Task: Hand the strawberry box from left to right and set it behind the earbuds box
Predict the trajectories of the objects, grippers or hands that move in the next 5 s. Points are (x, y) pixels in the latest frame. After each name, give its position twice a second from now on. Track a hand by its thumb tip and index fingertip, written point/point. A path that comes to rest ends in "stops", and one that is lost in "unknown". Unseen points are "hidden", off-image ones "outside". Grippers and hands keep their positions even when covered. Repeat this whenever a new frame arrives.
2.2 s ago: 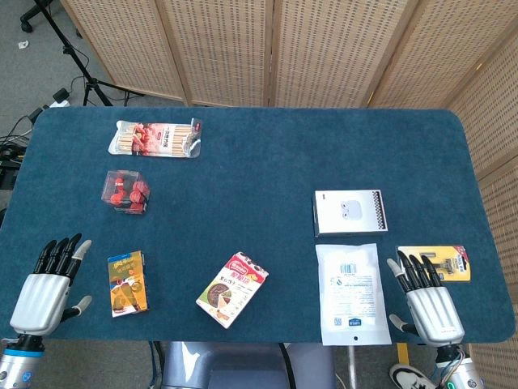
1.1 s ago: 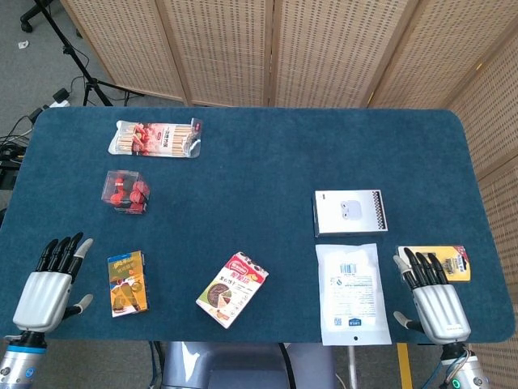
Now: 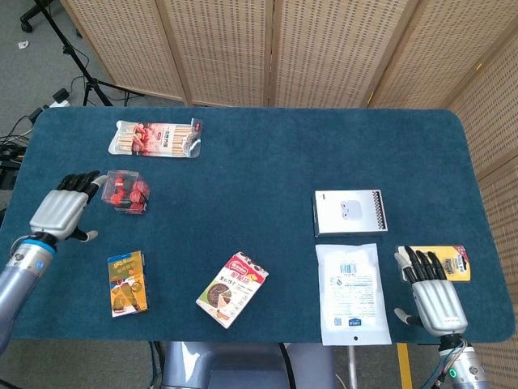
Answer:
clear box of strawberries: (126, 192) (126, 192) (126, 192) (126, 190) (135, 186) (179, 190) (220, 207) (238, 213) stops
left robot hand: (96, 233)/(105, 177) (101, 212)/(113, 160) (112, 211)/(124, 163) (118, 207)/(129, 164) (127, 202)/(136, 163) (169, 205)/(181, 165) (212, 222)/(222, 182) (234, 232)/(242, 189) (236, 239)/(248, 187) (226, 228)/(239, 170) (176, 223)/(185, 161)
right robot hand: (396, 310)/(396, 254) (397, 307)/(398, 252) (398, 305)/(399, 251) (398, 305)/(399, 251) (398, 306)/(399, 252) (399, 307)/(401, 251) (402, 307)/(406, 250) stops

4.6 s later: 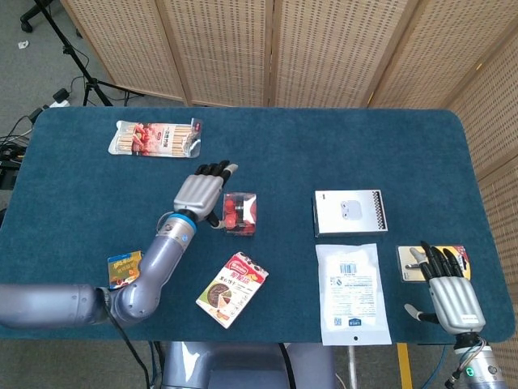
clear box of strawberries: (240, 214) (240, 214) (240, 214) (240, 214) (240, 214) (240, 214) (240, 214) (240, 214) (244, 216) (267, 198) (300, 178)
left robot hand: (223, 224)/(236, 166) (164, 223)/(172, 160) (112, 273)/(111, 214) (90, 291)/(82, 233) (90, 288)/(81, 231) (91, 287)/(82, 231) (93, 287)/(85, 231) (95, 289)/(88, 233) (96, 289)/(88, 233) (96, 289)/(88, 233) (97, 290)/(92, 235)
right robot hand: (406, 306)/(411, 249) (403, 303)/(408, 247) (376, 283)/(374, 226) (323, 272)/(310, 216) (267, 248)/(251, 203) (245, 231)/(230, 192) (240, 227)/(225, 189) (242, 229)/(228, 188) (248, 232)/(236, 191) (270, 215)/(259, 172) (304, 195)/(296, 151)

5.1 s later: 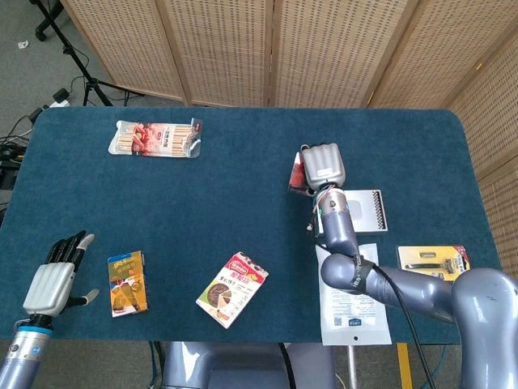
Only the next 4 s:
clear box of strawberries: (308, 174) (328, 166) (343, 165) (349, 168) stops
right robot hand: (311, 191)/(303, 147) (332, 183)/(323, 139) (348, 180)/(338, 138) (354, 182)/(344, 142) (358, 185)/(347, 144) (360, 184)/(348, 135) (361, 194)/(350, 140) (363, 241)/(359, 186) (384, 289)/(386, 237)

